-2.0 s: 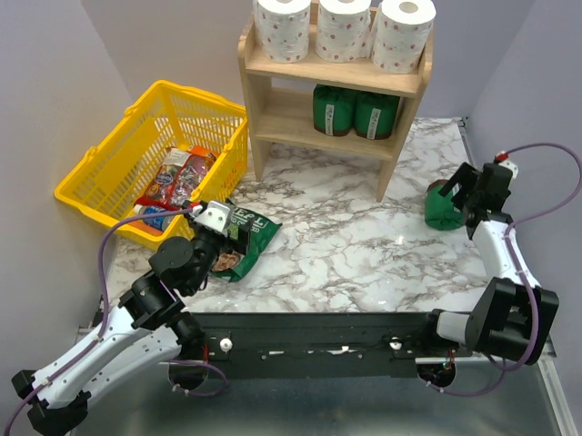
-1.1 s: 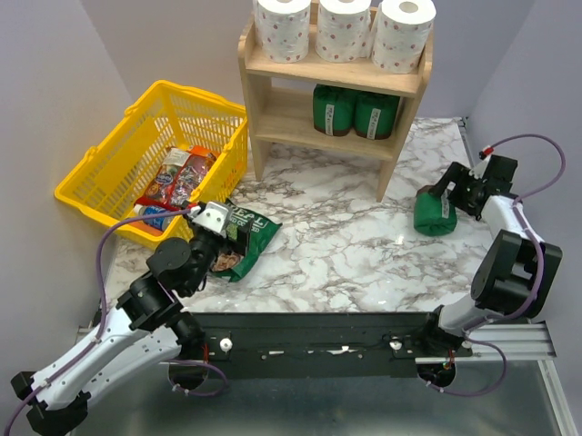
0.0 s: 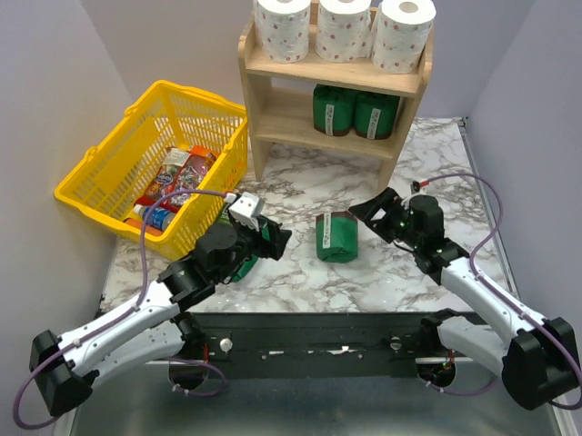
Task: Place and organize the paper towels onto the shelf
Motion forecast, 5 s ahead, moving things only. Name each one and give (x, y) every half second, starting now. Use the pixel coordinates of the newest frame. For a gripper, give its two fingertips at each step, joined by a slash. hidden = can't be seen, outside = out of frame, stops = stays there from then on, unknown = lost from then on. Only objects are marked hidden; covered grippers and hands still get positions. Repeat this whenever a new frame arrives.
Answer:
green wrapped paper towel roll: (336, 237) (349, 238) (350, 237) (355, 235) (350, 230) (319, 213) (301, 223) (298, 224) (298, 226) (298, 224) (292, 194)
robot's left gripper: (266, 219)/(291, 231) (307, 238)/(327, 261) (330, 236)/(350, 261) (339, 235)/(356, 258) (342, 235)/(351, 245) (307, 204)/(319, 209) (277, 213)/(304, 220) (294, 204)/(311, 227) (303, 215)/(313, 241) (302, 221)/(308, 237) (299, 209)/(304, 222)
robot's right gripper: (351, 208)/(367, 222) (373, 206)/(396, 211) (390, 202)/(415, 207) (395, 202)/(420, 207) (399, 201)/(424, 206) (400, 201)/(427, 204) (405, 199)/(431, 202) (408, 203)/(435, 204) (409, 203)/(437, 204) stops

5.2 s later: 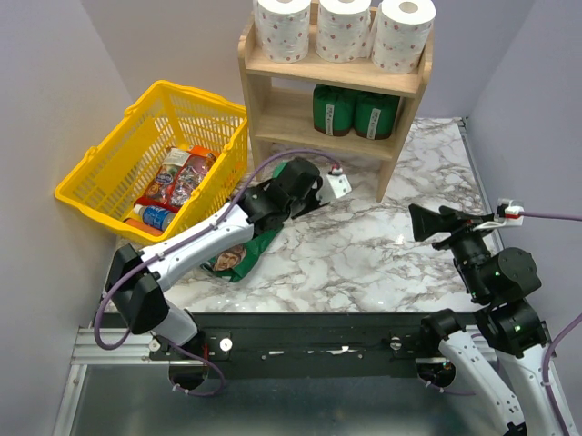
green wrapped paper towel roll: (290, 184) (281, 122) (281, 117) (283, 111) (280, 107) (281, 109) (281, 109) (283, 105) stops
robot's left gripper: (298, 187)/(303, 200) (285, 127)/(291, 140) (288, 120)/(293, 133) (289, 108)/(296, 125) (279, 95)/(293, 117) (272, 124)/(273, 125) (278, 133)/(278, 133) (280, 126)/(280, 126) (282, 122)/(282, 122) (263, 135)/(291, 152) (255, 178)/(281, 203)
robot's right gripper: (413, 203)/(440, 205) (416, 202)/(446, 202) (414, 201)/(444, 201) (409, 198)/(439, 199) (409, 197)/(439, 198) (409, 200)/(438, 200) (409, 201)/(437, 200) (406, 199)/(434, 198) (404, 197)/(433, 196) (395, 215)/(423, 212) (401, 216)/(428, 214)

